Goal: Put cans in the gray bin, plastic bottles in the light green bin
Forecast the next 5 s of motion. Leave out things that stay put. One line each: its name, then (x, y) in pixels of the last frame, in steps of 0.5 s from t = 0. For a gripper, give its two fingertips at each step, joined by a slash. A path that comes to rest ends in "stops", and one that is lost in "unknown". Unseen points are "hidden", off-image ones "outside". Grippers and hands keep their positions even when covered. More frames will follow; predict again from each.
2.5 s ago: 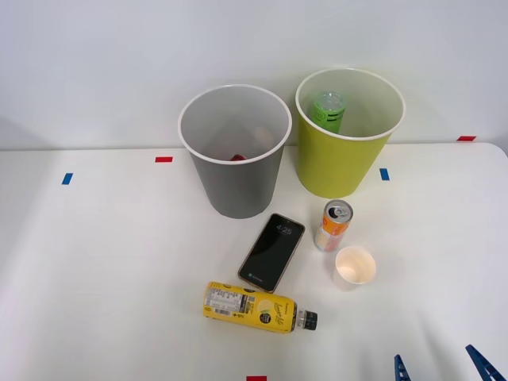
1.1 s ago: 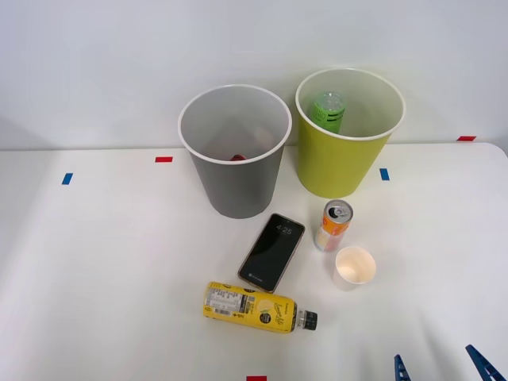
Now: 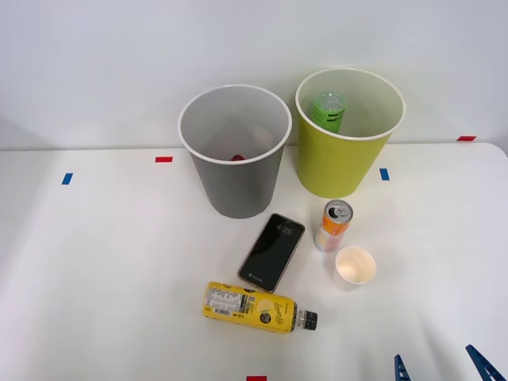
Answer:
robot's right gripper: (401, 360)/(467, 351) (400, 362)/(466, 354) (389, 349)/(449, 332) (368, 299)/(419, 277) (357, 269)/(403, 246) (347, 255)/(392, 230) (337, 244)/(377, 217) (326, 238)/(365, 212) (319, 231)/(356, 205) (313, 228)/(350, 203) (312, 228)/(349, 204)

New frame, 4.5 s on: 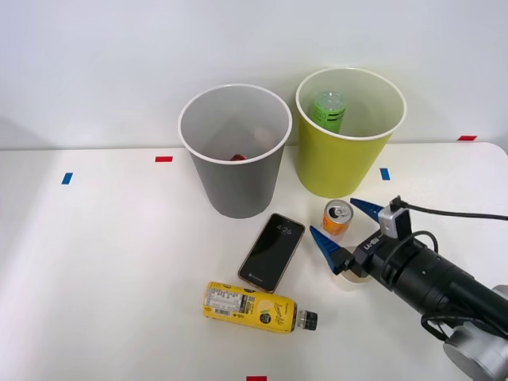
orange drink can: (333, 225) (333, 225) (334, 225) (318, 218) (308, 198) (321, 177) (312, 132) (270, 76) (234, 73) (230, 118) (226, 162)
robot's right gripper: (313, 228)/(351, 203) (312, 229)/(349, 204) (319, 221)/(338, 208) (315, 208)/(316, 208) (292, 179)/(293, 179) (315, 162)/(316, 161) (307, 114)/(308, 113) (266, 51)/(267, 51) (225, 47)/(226, 47) (213, 60)/(237, 52) (233, 101)/(281, 73)

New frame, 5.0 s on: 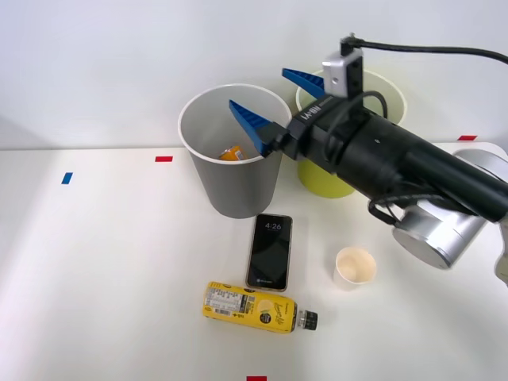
robot's right gripper: (233, 101)/(281, 73) (335, 147)/(389, 127) (388, 171)/(445, 168) (405, 201)/(463, 201) (409, 230)/(465, 239) (396, 235)/(454, 245) (385, 267)/(448, 273) (368, 293)/(430, 293) (350, 337)/(417, 332) (351, 350)/(417, 345) (351, 350)/(417, 345)

